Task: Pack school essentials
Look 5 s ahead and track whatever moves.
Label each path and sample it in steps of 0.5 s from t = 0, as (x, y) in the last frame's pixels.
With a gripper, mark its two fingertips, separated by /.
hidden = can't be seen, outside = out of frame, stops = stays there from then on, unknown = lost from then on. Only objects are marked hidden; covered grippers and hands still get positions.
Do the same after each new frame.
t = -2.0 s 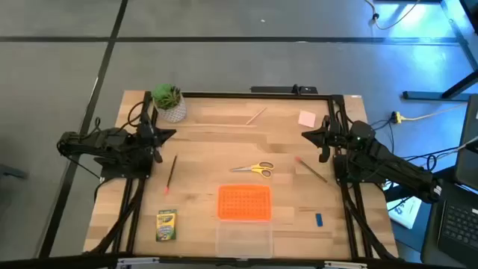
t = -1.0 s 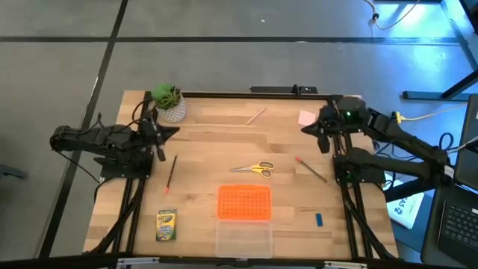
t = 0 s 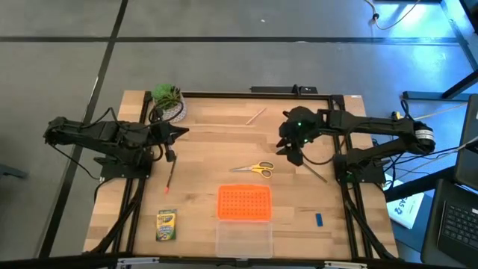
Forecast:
dark pencil with pink eraser: (311, 170) (311, 170) (311, 170) (311, 170) (311, 170) (311, 169) (311, 168) (311, 167) (302, 163) (284, 161) (273, 179)
robot's left gripper: (189, 130)/(189, 130) (189, 130)/(189, 130) (196, 132)/(196, 132) (201, 126)/(201, 126) (206, 127)/(206, 127) (206, 127)/(206, 127) (206, 127)/(206, 127) (206, 127)/(206, 127) (206, 127)/(206, 127) (208, 133)/(208, 133) (206, 150)/(206, 150)
robot's right gripper: (277, 153)/(277, 146) (281, 150)/(285, 143) (290, 159)/(295, 153) (294, 162)/(299, 156) (297, 164)/(300, 157) (297, 164)/(300, 158) (298, 161)/(299, 159) (298, 160)/(299, 159) (287, 156)/(288, 154) (270, 156)/(270, 154) (259, 171)/(260, 169)

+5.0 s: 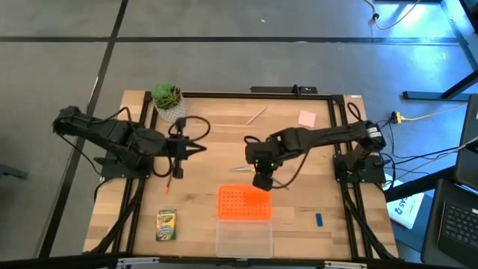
dark pencil with pink eraser: (273, 179) (261, 188) (253, 209) (249, 223) (252, 223) (254, 223) (255, 223) (256, 223) stops
clear pencil case with orange lid: (244, 221) (244, 221) (244, 221) (244, 221) (249, 220) (251, 220) (252, 220) (254, 220) stops
robot's left gripper: (206, 150)/(206, 150) (202, 165)/(202, 165) (200, 171)/(200, 171) (199, 179)/(199, 179) stops
robot's right gripper: (259, 171)/(260, 169) (248, 182)/(248, 180) (236, 207)/(236, 205) (238, 220)/(238, 218) (239, 222)/(238, 219) (240, 225)/(239, 222) (240, 225)/(239, 222) (238, 226)/(237, 223) (237, 227)/(236, 224) (241, 228)/(240, 225) (241, 228)/(240, 223)

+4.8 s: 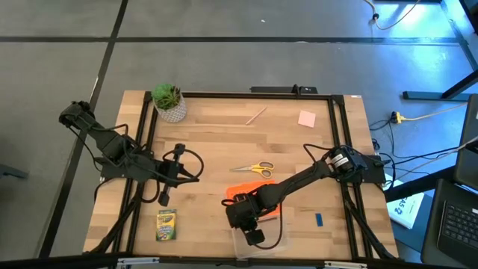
dark pencil with pink eraser: (259, 221) (258, 224) (261, 238) (262, 242) stops
robot's left gripper: (198, 181)/(198, 181) (198, 181)/(198, 181) (198, 181)/(198, 181) (198, 180)/(198, 180) (205, 150)/(205, 150) (198, 133)/(198, 133) (193, 149)/(193, 149) (199, 152)/(199, 152) stops
robot's right gripper: (241, 228)/(241, 225) (242, 229)/(240, 222) (245, 203)/(245, 197) (254, 171)/(253, 165) (266, 143)/(267, 136) (253, 144)/(253, 138) (274, 149)/(274, 144) (273, 157)/(272, 152) (266, 162)/(265, 154) (266, 165)/(265, 157) (265, 161)/(265, 160)

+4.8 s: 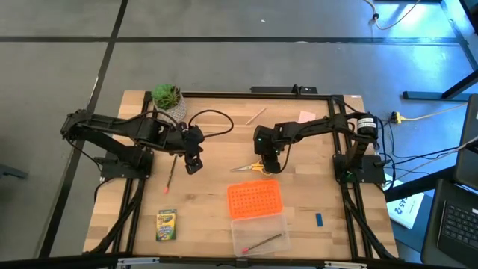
dark pencil with pink eraser: (262, 243) (262, 243) (262, 243) (262, 243) (262, 243) (262, 243) (262, 243) (262, 242) (260, 240) (259, 236) (255, 228)
yellow-handled scissors: (255, 167) (254, 167) (253, 166) (256, 167) (260, 173) (261, 196) (264, 215) (261, 224) (259, 224) (257, 222) (254, 213)
clear pencil case with orange lid: (258, 217) (258, 217) (258, 217) (258, 217) (258, 217) (258, 217) (258, 217) (257, 217) (255, 215) (252, 212) (249, 204)
robot's left gripper: (202, 151)/(202, 151) (202, 151)/(202, 151) (202, 151)/(202, 151) (202, 151)/(202, 151) (203, 149)/(203, 149) (211, 148)/(211, 148) (217, 154)/(217, 154) (218, 157)/(218, 157) (217, 163)/(217, 163) stops
robot's right gripper: (265, 163)/(265, 159) (264, 161)/(264, 160) (262, 160)/(262, 159) (262, 157)/(262, 155) (267, 167)/(267, 166) (272, 190)/(271, 189) (273, 207)/(273, 206) (272, 215)/(271, 214) (272, 221)/(272, 219) (268, 213)/(267, 212) (261, 199)/(261, 197)

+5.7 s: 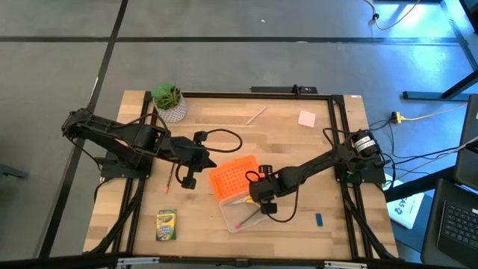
robot's left gripper: (216, 166)/(216, 166) (216, 163)/(216, 163) (199, 161)/(199, 161) (184, 178)/(184, 178) (179, 183)/(179, 183) (173, 196)/(173, 196) (161, 216)/(161, 216) (156, 217)/(156, 217) (155, 217)/(155, 217) (156, 218)/(156, 218) (165, 221)/(165, 221)
robot's right gripper: (259, 192)/(259, 188) (260, 194)/(259, 187) (251, 186)/(252, 178) (253, 171)/(253, 163) (257, 169)/(257, 161) (257, 169)/(257, 162) (258, 172)/(258, 164) (260, 188)/(257, 181) (255, 189)/(251, 181) stops

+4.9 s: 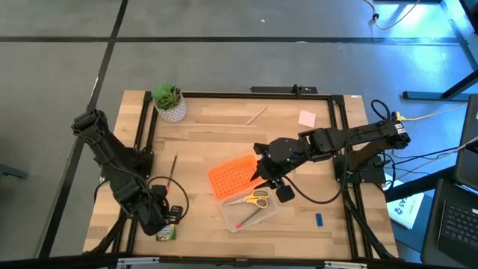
yellow and green crayon box: (166, 225) (166, 225) (166, 225) (166, 225) hidden hidden hidden (166, 225) (170, 226) (185, 220) (206, 205)
robot's left gripper: (164, 221)/(164, 221) (162, 219)/(166, 220) (156, 220)/(174, 220) (156, 222)/(177, 224) (154, 224)/(175, 227) (156, 225)/(175, 227) (157, 222)/(177, 225) (159, 222)/(177, 226) (165, 222)/(177, 226) (184, 220)/(193, 227) (205, 203)/(210, 214)
robot's right gripper: (255, 188)/(251, 181) (255, 188)/(251, 181) (255, 188)/(251, 181) (255, 188)/(251, 181) (253, 185)/(250, 178) (252, 182)/(249, 174) (252, 181)/(249, 173) (250, 179)/(248, 171) (250, 179)/(248, 171) (250, 179)/(247, 171) (257, 177)/(256, 169)

